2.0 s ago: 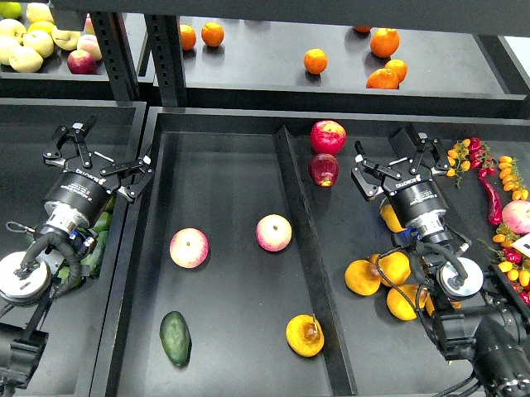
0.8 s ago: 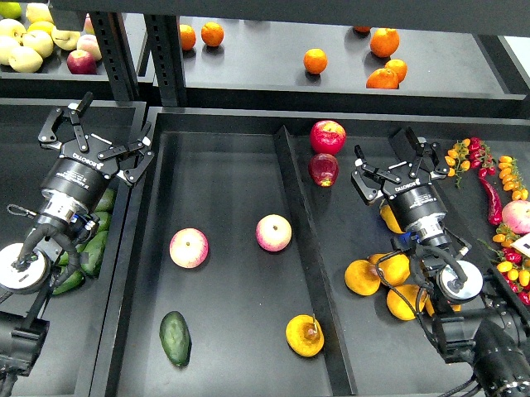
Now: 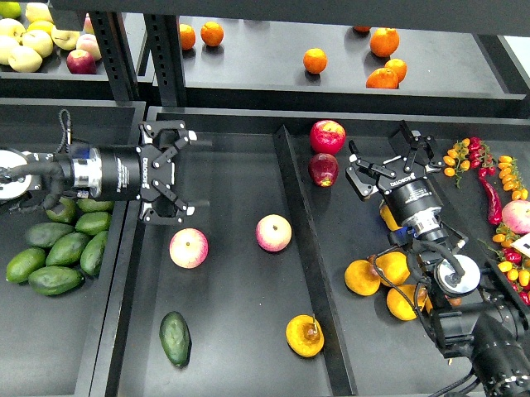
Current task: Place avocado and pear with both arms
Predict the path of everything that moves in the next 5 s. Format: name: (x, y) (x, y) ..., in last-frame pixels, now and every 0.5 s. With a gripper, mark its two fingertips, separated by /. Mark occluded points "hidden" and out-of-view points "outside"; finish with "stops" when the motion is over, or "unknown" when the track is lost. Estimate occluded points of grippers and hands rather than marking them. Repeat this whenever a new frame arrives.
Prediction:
dark green avocado: (175, 338) (175, 338) (175, 338) (175, 338) (175, 338) (175, 338) (175, 338) (175, 338) (172, 343) (175, 334) (167, 259)
robot's left gripper: (212, 156)/(206, 210) (215, 250)/(181, 287) (201, 289)/(163, 316) (191, 306)/(151, 329) (186, 318)/(146, 340) (184, 305)/(145, 326) (188, 310)/(150, 331) (187, 313)/(149, 333) (178, 326)/(153, 339) (174, 320)/(159, 328) (182, 251)/(168, 260)
robot's right gripper: (400, 132)/(354, 148) (400, 136)/(355, 152) (399, 144)/(355, 159) (399, 152)/(355, 168) (399, 161)/(355, 176) (400, 159)/(356, 173) (401, 155)/(356, 170) (402, 155)/(357, 170) (403, 155)/(359, 169) (403, 158)/(359, 172) (402, 160)/(358, 174)

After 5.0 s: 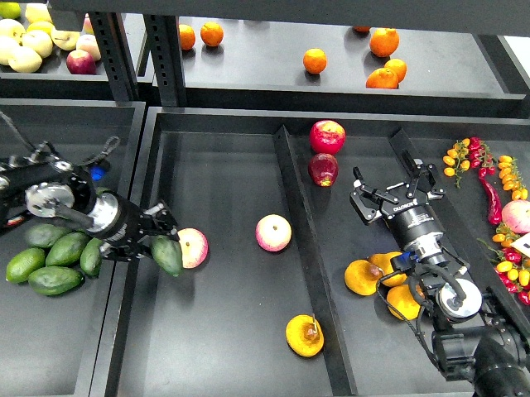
dark green avocado: (166, 255) (111, 263) (48, 278) (51, 286) (69, 296) stops
robot's left gripper: (178, 247)/(163, 257) (62, 234)/(46, 248) (48, 263)/(29, 282) (49, 257)/(14, 293) (48, 248)/(15, 285) (66, 216)/(42, 256) (115, 133)/(122, 180) (172, 73)/(201, 121) (144, 71)/(191, 105) (127, 110)/(176, 141) (96, 146)/(146, 171)
robot's right gripper: (402, 160)/(358, 175) (398, 159)/(354, 174) (396, 156)/(352, 172) (393, 166)/(350, 182) (352, 181)/(320, 214) (333, 199)/(328, 245) (329, 180)/(316, 225) (324, 161)/(304, 205) (323, 151)/(300, 194) (316, 154)/(292, 196) (314, 156)/(291, 198)

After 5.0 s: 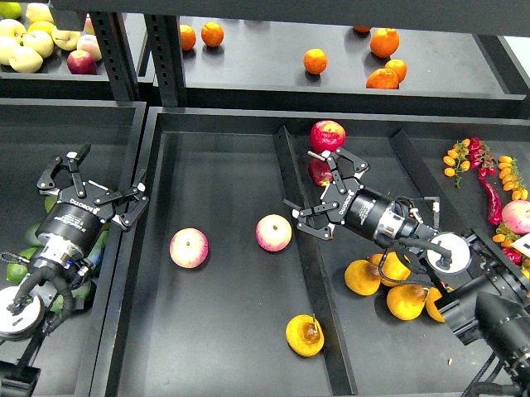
yellow pear: (305, 335) (305, 335) (305, 335) (305, 335) (305, 335) (305, 335) (305, 335) (302, 332) (295, 323) (288, 315) (289, 285)
robot's left gripper: (96, 148)/(145, 173) (92, 152)/(142, 176) (96, 153)/(146, 178) (99, 153)/(148, 179) (102, 155)/(151, 181) (104, 156)/(152, 182) (105, 156)/(153, 182) (109, 158)/(156, 184) (111, 159)/(159, 185) stops
robot's right gripper: (314, 157)/(291, 199) (318, 179)/(320, 225) (311, 225)/(335, 263) (311, 270)/(343, 301) (310, 298)/(343, 327) (303, 305)/(336, 334) (300, 297)/(329, 326) (298, 307)/(323, 331) (309, 322)/(316, 329) (304, 305)/(306, 307) (298, 273)/(299, 275)

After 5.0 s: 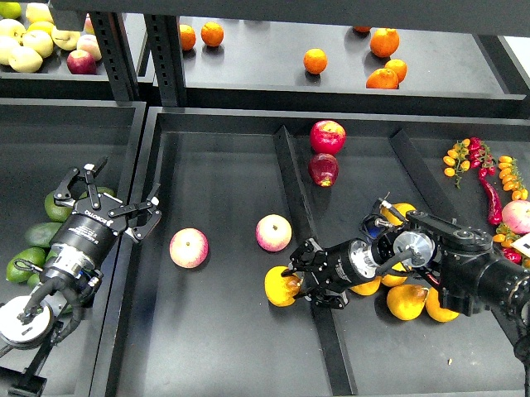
yellow pear: (282, 286) (358, 278) (366, 321) (363, 323) (361, 320) stops
robot's right gripper: (296, 275)/(297, 277) (368, 265)/(369, 267) (382, 312)/(383, 316) (374, 304)/(382, 326) (372, 272)/(389, 314) (382, 202)/(379, 246) (371, 155)/(341, 189) (349, 143)/(311, 166) (390, 153)/(346, 165) (383, 193)/(340, 207) (388, 191)/(344, 205)

